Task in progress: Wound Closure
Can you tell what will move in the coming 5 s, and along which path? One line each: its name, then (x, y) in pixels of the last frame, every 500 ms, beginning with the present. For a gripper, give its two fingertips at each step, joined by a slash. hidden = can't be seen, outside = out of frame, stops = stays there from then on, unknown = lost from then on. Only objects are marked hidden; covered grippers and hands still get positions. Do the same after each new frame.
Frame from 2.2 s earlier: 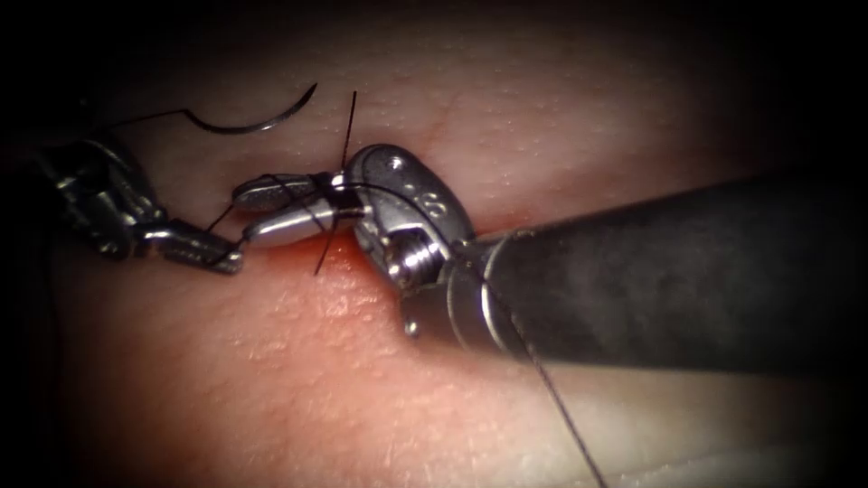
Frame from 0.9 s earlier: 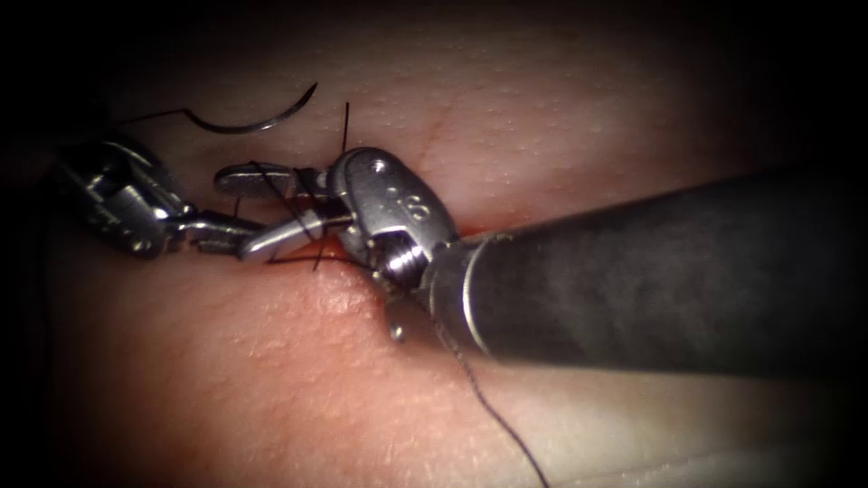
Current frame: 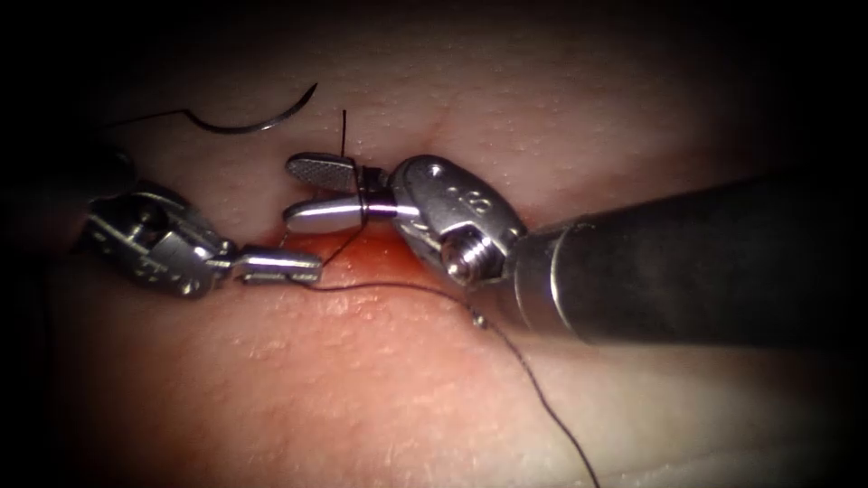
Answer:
black suture thread: (393, 285) (407, 286) (407, 241) (413, 235) (419, 229) (420, 230) (414, 242) (407, 255) (409, 218) (420, 207) (424, 210)
left gripper: (320, 263)/(317, 278) (343, 268)/(342, 283) (345, 220)/(345, 237) (343, 210)/(343, 228) (341, 201)/(341, 218) (336, 200)/(336, 217) (325, 212)/(324, 229) (313, 224)/(312, 240) (293, 155)/(293, 171) (310, 78)/(310, 93) (327, 26)/(327, 36)
right gripper: (286, 164)/(285, 214) (328, 167)/(305, 221) (347, 141)/(316, 188) (347, 136)/(312, 175) (346, 132)/(308, 162) (342, 131)/(307, 153) (333, 135)/(312, 150) (324, 140)/(317, 146) (318, 202)/(312, 209) (314, 243)/(306, 251) (299, 258)/(290, 266)

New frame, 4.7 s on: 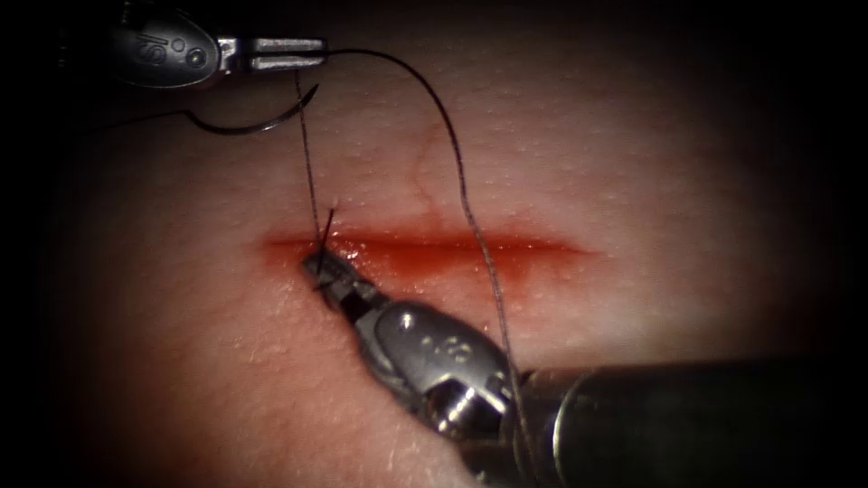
black suture thread: (427, 210) (422, 210) (433, 210) (437, 210) (442, 210) (460, 210) (474, 213) (477, 216) (461, 210) stops
left gripper: (327, 45)/(327, 60) (328, 13)/(327, 20) outside outside outside outside outside outside outside outside outside
right gripper: (312, 253)/(304, 262) (290, 260)/(282, 269) (299, 275)/(289, 285) (311, 285)/(301, 296) (303, 301)/(291, 311) (299, 319)/(287, 328) (284, 364)/(271, 375) (264, 410)/(251, 423) (293, 356)/(278, 383) (351, 265)/(322, 340) (338, 283)/(316, 334)

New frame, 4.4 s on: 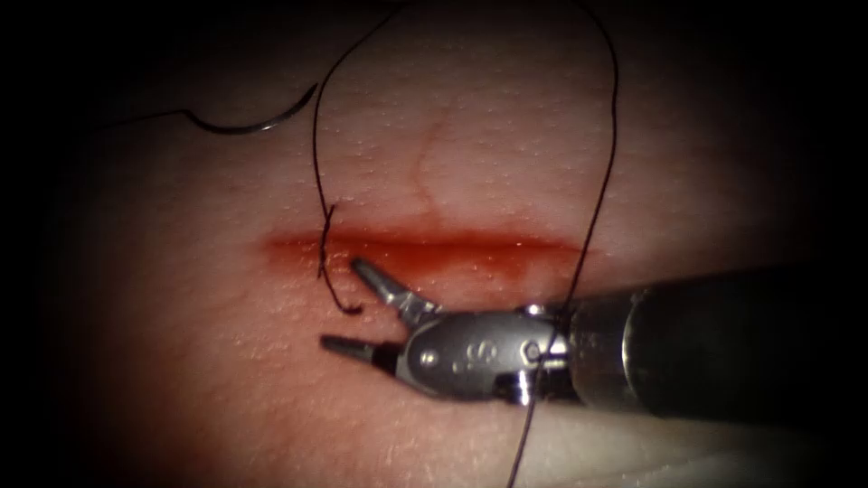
black suture thread: (461, 210) (466, 213) (471, 215) (477, 217) (488, 210) (481, 210) (464, 182) (441, 183) (420, 239) (388, 248) (359, 269)
left gripper: outside outside outside outside outside outside outside (436, 19)/(436, 33) (351, 113)/(350, 131) (322, 197)/(321, 216) (318, 255)/(316, 275)
right gripper: (354, 262)/(323, 342) (340, 279)/(317, 335) (327, 296)/(311, 329) (312, 308)/(301, 323) (304, 320)/(293, 335) (294, 328)/(283, 342) (281, 330)/(253, 403) (280, 329)/(251, 407) (292, 298)/(284, 334) (291, 232)/(290, 245) (256, 188)/(253, 201)

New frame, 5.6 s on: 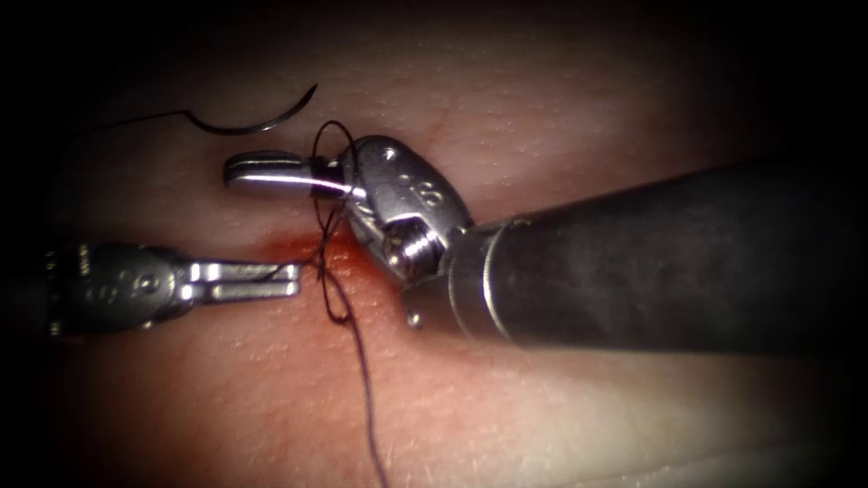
black suture thread: (336, 278) (315, 268) (317, 278) (342, 272) (342, 275) (337, 283) (322, 301) (307, 318) (302, 329) (310, 331) (316, 331)
left gripper: (298, 271)/(298, 289) (271, 220)/(271, 236) (270, 184)/(270, 201) (300, 183)/(300, 199) (301, 187)/(301, 203) (296, 223)/(295, 240) (286, 304)/(285, 321) (276, 385)/(274, 402) (270, 434)/(267, 450) outside outside
right gripper: (228, 163)/(226, 176) (241, 174)/(241, 186) (287, 247)/(294, 262) (294, 266)/(305, 283) (297, 293)/(334, 330) (295, 285)/(352, 339) (307, 271)/(345, 309) (318, 258)/(338, 280) (322, 239)/(330, 252) (314, 214)/(322, 227) (307, 193)/(314, 206)

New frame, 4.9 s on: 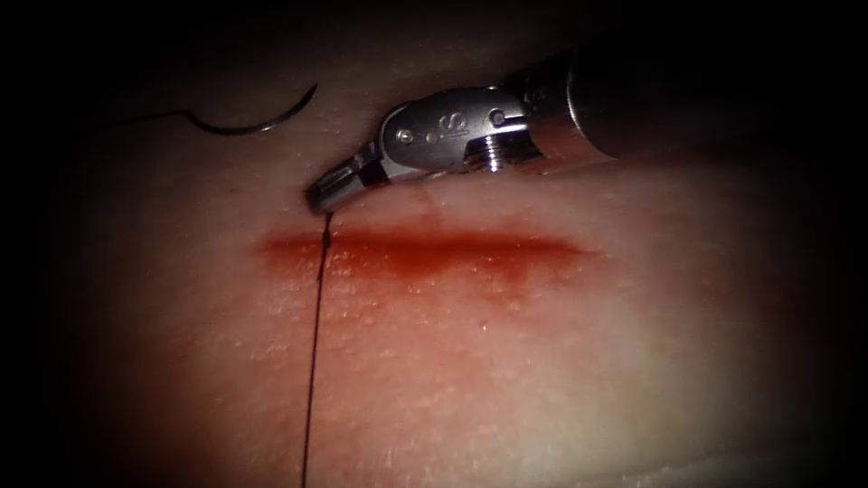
black suture thread: (316, 332) (315, 328) (313, 312) (342, 296) (378, 280) (414, 264) (401, 269) (382, 271) (353, 287) (339, 295) (349, 292)
left gripper: outside outside outside outside outside (361, 110)/(359, 129) (337, 130)/(335, 148) (306, 163)/(304, 180) (274, 200)/(274, 217) (271, 230)/(272, 246) (290, 245)/(291, 261)
right gripper: (308, 194)/(315, 207) (304, 188)/(309, 202) (313, 134)/(333, 205) (293, 163)/(310, 226) (267, 212)/(276, 251) (240, 262)/(241, 277) (235, 259)/(236, 274) (232, 237)/(230, 253) (258, 198)/(256, 212) (272, 166)/(262, 217) (287, 154)/(261, 220)

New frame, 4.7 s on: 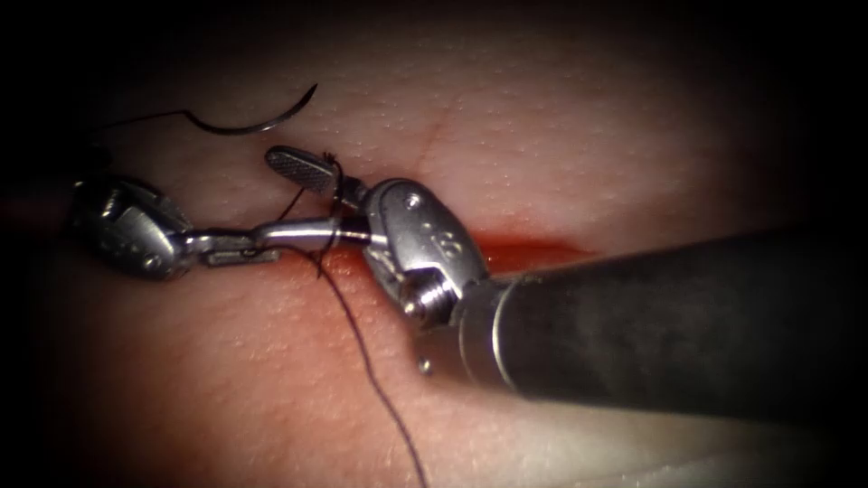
black suture thread: (339, 293) (356, 291) (373, 289) (387, 288) (388, 292) (390, 297) (402, 277) (426, 237) (449, 216) (475, 203) (499, 210)
left gripper: (277, 240)/(278, 256) (298, 249)/(299, 264) (320, 257)/(321, 273) (338, 265)/(338, 280) (338, 268)/(338, 284) (339, 271)/(338, 287) (318, 222)/(319, 239) (329, 120)/(331, 135) (375, 54)/(377, 67) (422, 4)/(423, 16) outside
right gripper: (269, 156)/(254, 233) (299, 152)/(266, 211) (330, 148)/(279, 190) (351, 147)/(290, 173) (334, 156)/(295, 175) (317, 166)/(299, 177) (308, 178)/(299, 187) (299, 205)/(291, 217) (295, 227)/(287, 241) (297, 243)/(289, 258) (302, 258)/(294, 270)

